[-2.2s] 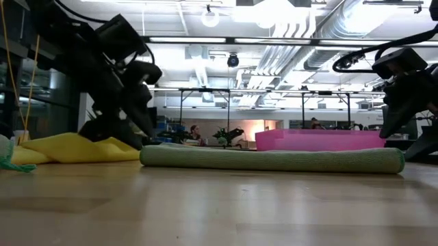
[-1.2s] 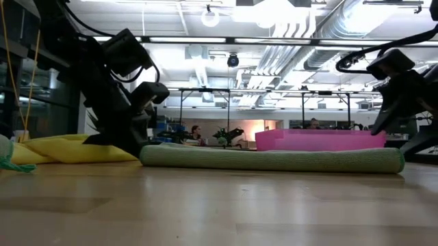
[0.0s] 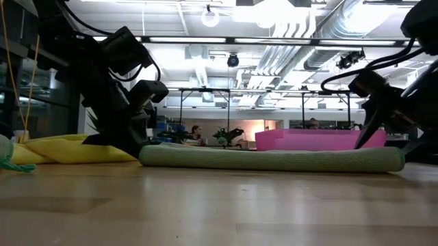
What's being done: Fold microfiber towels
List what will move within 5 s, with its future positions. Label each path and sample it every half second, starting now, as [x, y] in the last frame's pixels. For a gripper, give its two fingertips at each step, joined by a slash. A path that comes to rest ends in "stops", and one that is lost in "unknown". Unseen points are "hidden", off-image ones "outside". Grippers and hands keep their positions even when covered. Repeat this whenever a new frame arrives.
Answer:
green microfiber towel: [272, 159] [274, 160] [284, 159] [327, 154] [346, 149] [337, 144] [314, 143] [293, 144] [276, 145] [273, 144] [270, 149]
yellow microfiber towel: [75, 150] [75, 150] [83, 151] [92, 152] [112, 152] [121, 152] stops
robot's left gripper: [148, 164]/[148, 164] [148, 164]/[148, 164] [168, 170]/[168, 170] [178, 165]/[178, 165] [209, 160]/[209, 160] stops
robot's right gripper: [355, 155]/[380, 174] [363, 165]/[373, 172] [373, 157]/[373, 157] [410, 126]/[410, 126] [407, 108]/[407, 108] [367, 97]/[367, 97] [308, 93]/[308, 93] [272, 102]/[272, 102] [257, 117]/[257, 117] [244, 112]/[244, 112] [238, 112]/[241, 115]

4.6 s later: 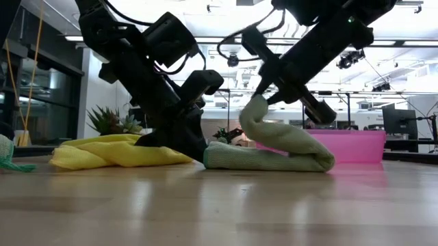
green microfiber towel: [273, 145] [270, 150] [268, 151] [268, 150] [266, 152] [265, 155] [264, 156] [263, 156] stops
robot's left gripper: [209, 163]/[209, 163] [210, 162]/[210, 162] [210, 160]/[210, 160] [200, 131]/[200, 131] [243, 99]/[243, 99] [237, 145]/[237, 145] [224, 159]/[224, 159] stops
robot's right gripper: [244, 115]/[244, 115] [234, 108]/[240, 115] [236, 80]/[250, 97] [282, 80]/[296, 95] [279, 131]/[281, 132] [287, 138]/[287, 138] [299, 131]/[299, 131] [342, 119]/[349, 124] [316, 133]/[342, 158] [303, 142]/[327, 168] [268, 145]/[290, 171]

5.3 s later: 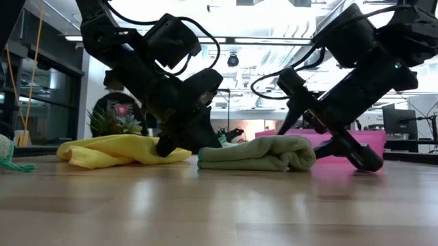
green microfiber towel: [259, 154] [292, 113] [321, 80] [321, 81] [287, 85] [296, 101] [306, 117] [315, 135] [313, 141] [315, 142] [328, 150]
robot's left gripper: [223, 160]/[223, 160] [222, 138]/[222, 138] [213, 39]/[213, 39] [214, 46]/[214, 46] [213, 46]/[213, 46] [212, 48]/[212, 48] stops
robot's right gripper: [272, 149]/[290, 169] [300, 123]/[301, 124] [335, 49]/[335, 49] [337, 75]/[337, 75] [315, 88]/[315, 88] [305, 88]/[305, 88] [318, 115]/[318, 115] [328, 134]/[328, 134] [324, 139]/[324, 139] [322, 138]/[329, 142] [332, 122]/[343, 125]

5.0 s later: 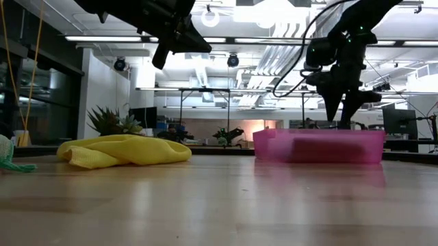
robot's left gripper: [210, 50]/[210, 50] [210, 52]/[210, 52] [208, 56]/[208, 56] [208, 56]/[208, 56] [206, 60]/[206, 60] [206, 60]/[206, 60] [206, 60]/[206, 60] [195, 42]/[195, 42] [132, 51]/[129, 42] [92, 124]/[59, 132] [104, 156]/[76, 169]
robot's right gripper: [332, 122]/[343, 125] [323, 121]/[327, 122] [326, 137]/[326, 137] [329, 135]/[329, 135] [312, 127]/[312, 127] [330, 145]/[330, 145] [331, 137]/[331, 137] [308, 85]/[308, 85] [310, 70]/[310, 70] [308, 80]/[308, 80] [309, 80]/[309, 80]

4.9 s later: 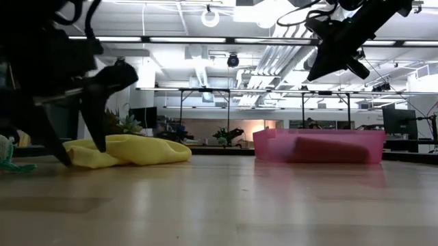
yellow microfiber towel: [124, 151] [124, 151] [129, 142] [159, 102] [190, 110] [180, 128] [168, 126] [207, 106] [184, 129] [181, 131] [178, 133]
robot's left gripper: [102, 153]/[72, 165] [112, 154]/[86, 166] [96, 146]/[94, 146] [179, 17]/[179, 17] [200, 2]/[200, 2] [207, 48]/[207, 48] [167, 43]/[167, 43] outside [185, 50]/[185, 50] [179, 70]/[179, 70] [180, 69]/[180, 69]
robot's right gripper: [309, 80]/[309, 80] [310, 81]/[310, 81] [310, 81]/[310, 81] [309, 81]/[309, 81] [306, 74]/[306, 74] [296, 71]/[299, 77] [264, 75]/[267, 88] [255, 58]/[257, 70] [288, 68]/[284, 81] [288, 102]/[276, 111] [247, 148]/[239, 151]

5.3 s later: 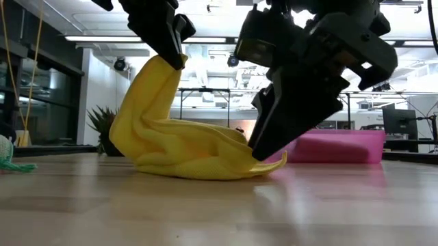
yellow microfiber towel: [177, 135] [177, 134] [179, 135] [200, 110] [217, 92] [224, 95] [221, 122] [214, 135] [207, 147] stops
robot's left gripper: [180, 69]/[180, 69] [183, 67]/[183, 67] [183, 67]/[183, 67] [181, 38]/[180, 38] [175, 10]/[175, 10] [177, 22]/[177, 22] [152, 88]/[152, 88] [131, 133]/[131, 132] [124, 146]/[115, 148] [127, 126]/[116, 127] [123, 112]/[117, 109]
robot's right gripper: [255, 158]/[248, 159] [255, 163]/[249, 162] [263, 171]/[263, 171] [269, 68]/[269, 68] [281, 9]/[281, 9] [279, 12]/[279, 12] [274, 73]/[274, 73] [266, 130]/[266, 130] stops

